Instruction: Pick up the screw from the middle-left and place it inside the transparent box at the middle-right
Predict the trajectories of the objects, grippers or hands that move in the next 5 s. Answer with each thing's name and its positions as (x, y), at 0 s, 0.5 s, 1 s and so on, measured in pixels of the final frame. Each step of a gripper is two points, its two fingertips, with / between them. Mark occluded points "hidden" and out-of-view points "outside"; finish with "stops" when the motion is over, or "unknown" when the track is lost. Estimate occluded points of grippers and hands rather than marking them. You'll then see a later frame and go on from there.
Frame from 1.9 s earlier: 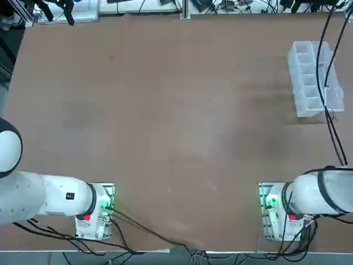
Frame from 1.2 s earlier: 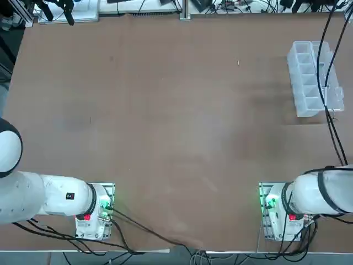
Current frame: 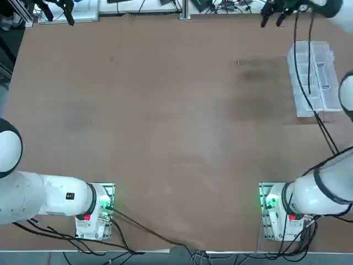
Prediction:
right gripper: (262, 26)/(277, 26) (248, 43)/(262, 39) (243, 46)/(255, 43) (238, 46)/(250, 46) (234, 48)/(246, 49) (233, 54)/(244, 55) (233, 58)/(244, 59) (233, 61)/(243, 62) stops

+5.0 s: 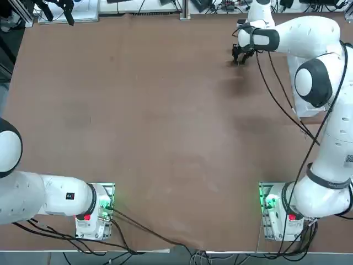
small metal screw: (238, 63) (238, 63) (238, 63) (238, 63) (238, 63) (238, 63) (238, 63) (238, 63) (238, 62) (248, 47) (273, 42)
right gripper: (235, 63)/(242, 63) (235, 63)/(242, 64) (236, 63)/(242, 64) (236, 64)/(241, 64) (236, 64)/(241, 64) (237, 64)/(240, 64) (237, 64)/(240, 64) (237, 63)/(239, 63) (237, 62)/(239, 62) (247, 47)/(250, 47) (272, 42)/(274, 42)

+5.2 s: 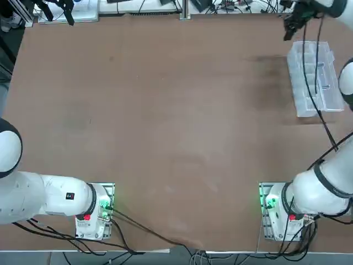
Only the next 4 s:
small metal screw: (285, 40) (304, 50) (304, 56) (304, 60) stops
right gripper: (284, 40)/(287, 40) (303, 49)/(306, 50) (303, 56)/(306, 56) (302, 60)/(307, 59) (301, 61)/(311, 57) (307, 45)/(322, 40) outside outside outside

